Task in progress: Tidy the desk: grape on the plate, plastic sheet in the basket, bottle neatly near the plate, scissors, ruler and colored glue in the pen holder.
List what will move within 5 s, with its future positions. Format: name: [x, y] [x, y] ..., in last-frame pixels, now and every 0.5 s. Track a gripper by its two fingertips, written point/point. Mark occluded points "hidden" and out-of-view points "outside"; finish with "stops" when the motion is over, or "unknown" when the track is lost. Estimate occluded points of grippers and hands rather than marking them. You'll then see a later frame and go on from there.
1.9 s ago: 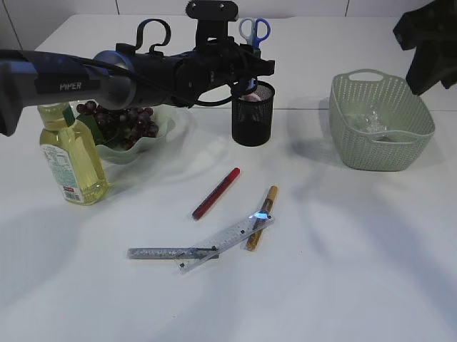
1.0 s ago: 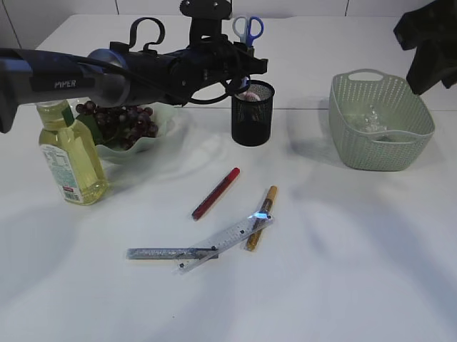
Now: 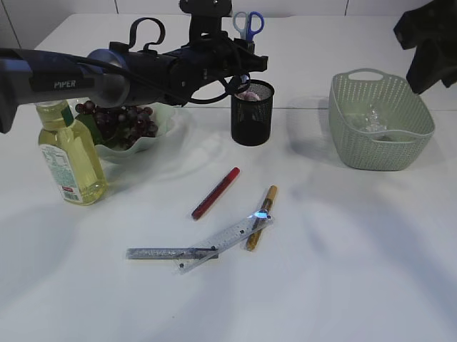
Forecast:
blue-handled scissors: [246, 48] [255, 104] [252, 113] stops
robot's left gripper: [245, 49]/[254, 51] [244, 49]/[255, 51] [243, 60]/[254, 62] [214, 41]/[227, 43] [175, 24]/[190, 28] [171, 87]/[185, 94] [186, 117]/[201, 127] [194, 144]/[212, 157] [210, 205]/[226, 224] [218, 220]/[235, 241] [221, 232]/[238, 254]
robot's right gripper: [416, 83]/[442, 77] [416, 83]/[442, 77] [416, 83]/[442, 77] [416, 83]/[442, 77] [416, 83]/[443, 77] [400, 89]/[426, 85] [396, 111]/[422, 108] outside outside stops

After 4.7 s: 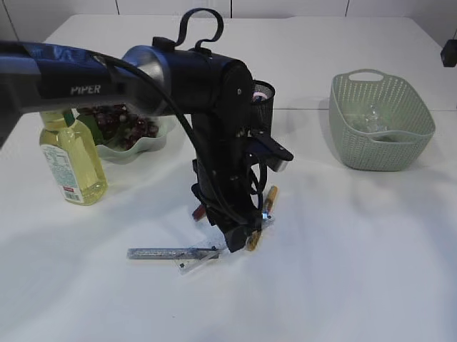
clear plastic ruler: [224, 242] [224, 242] [224, 242] [224, 243] [222, 245] [222, 223] [205, 206] [188, 189] [171, 172] [198, 79] [214, 49]
gold glitter glue pen: [261, 218] [261, 218] [261, 218] [261, 219] [261, 219] [256, 217] [254, 217] [252, 216] [251, 216] [245, 215] [246, 216]
robot's left gripper: [220, 224]/[236, 246] [223, 229]/[240, 251] [224, 226]/[240, 248] [222, 234]/[235, 253] [221, 240]/[230, 253] [221, 222]/[233, 233] [222, 189]/[236, 197] [174, 193]/[190, 200] [170, 172]/[186, 179] [197, 82]/[214, 86] [214, 55]/[231, 60]

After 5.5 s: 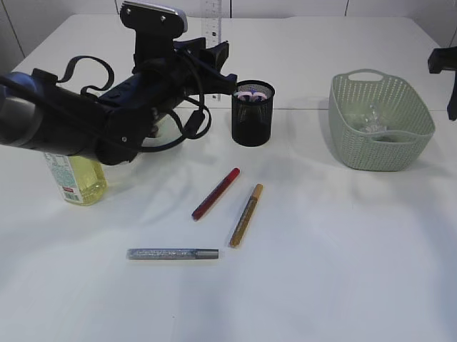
clear plastic ruler: [211, 42] [229, 31] [245, 27] [248, 32] [243, 34] [239, 36] [241, 38] [244, 49] [244, 44] [241, 43] [239, 42]
robot's left gripper: [209, 48]/[226, 52] [232, 26]/[247, 29] [248, 25]/[263, 26] [250, 34]/[265, 36] [239, 41]/[253, 43] [239, 34]/[253, 37] [240, 35]/[253, 37] [242, 47]/[255, 51] [242, 40]/[256, 43] [241, 40]/[255, 42] [237, 40]/[251, 40]
robot's right gripper: [455, 112]/outside [430, 116]/[453, 118] [424, 104]/[446, 106] [421, 97]/[443, 99] [420, 93]/[442, 95] [419, 91]/[441, 93] [418, 88]/[440, 90] [417, 85]/[439, 87] [417, 82]/[438, 84] [415, 77]/[437, 79] [415, 76]/[436, 79]

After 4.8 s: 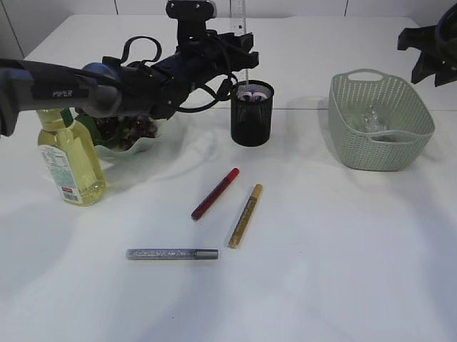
clear plastic ruler: [239, 43] [239, 42] [239, 41] [239, 39] [242, 68] [244, 109] stops
robot's left gripper: [238, 40]/[252, 41] [237, 40]/[251, 40] [238, 37]/[251, 37] [239, 36]/[253, 37] [239, 36]/[255, 37] [239, 36]/[255, 37] [233, 24]/[249, 26] [201, 2]/[219, 4] [155, 13]/[176, 16] [165, 102]/[184, 106] [187, 162]/[203, 166]
robot's right gripper: [415, 77]/[437, 79] [415, 76]/[436, 79] [415, 76]/[436, 78] [415, 74]/[436, 76] [415, 74]/[436, 76] [415, 74]/[436, 76] [416, 79]/[437, 81] [421, 95]/[442, 97] [416, 108]/[438, 112] [415, 110]/[437, 114] [417, 120]/[440, 123]

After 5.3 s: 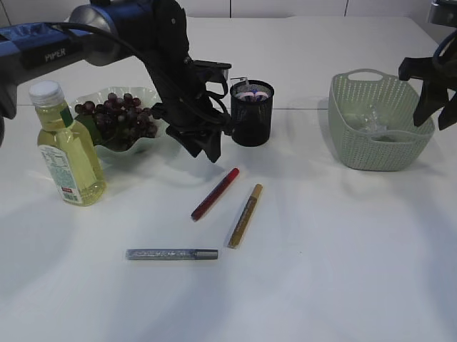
red glitter glue pen: [216, 194] [216, 194] [216, 194] [216, 194] [216, 194] [216, 194] [216, 194] [219, 195] [219, 194] [208, 186] [203, 179]
robot's left gripper: [201, 154]/[216, 158] [212, 167]/[227, 171] [213, 177]/[228, 182] [214, 179]/[227, 183] [215, 180]/[228, 184] [216, 181]/[228, 185] [215, 185]/[227, 189] [220, 194]/[231, 198] [223, 195]/[225, 195] [221, 164]/[222, 165] [201, 194]/[202, 194]

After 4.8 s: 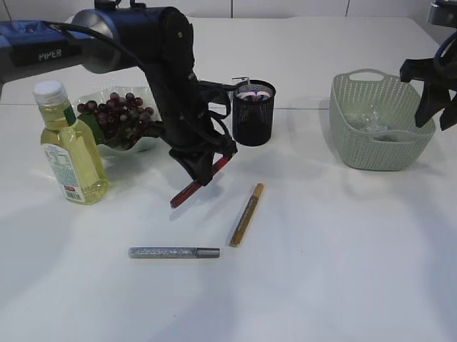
red glitter glue pen: [201, 181] [204, 177] [204, 166] [188, 119] [172, 72] [199, 47] [230, 23] [244, 23] [253, 27] [255, 31] [256, 34]
robot's left gripper: [206, 180]/[208, 180] [209, 180]/[211, 181] [209, 170]/[211, 170] [199, 102]/[201, 102] [176, 68]/[178, 68] [189, 41]/[191, 41] [236, 19]/[237, 19] [249, 22]/[250, 22] [257, 24]/[259, 24] [259, 33]/[260, 33] [259, 40]/[261, 40]
robot's right gripper: [419, 121]/[441, 124] [419, 121]/[441, 124] [419, 121]/[441, 124] [418, 121]/[440, 124] [418, 121]/[440, 124] [417, 120]/[440, 123] [415, 111]/[437, 114] [414, 107]/[436, 109] [417, 105]/[439, 107] stops

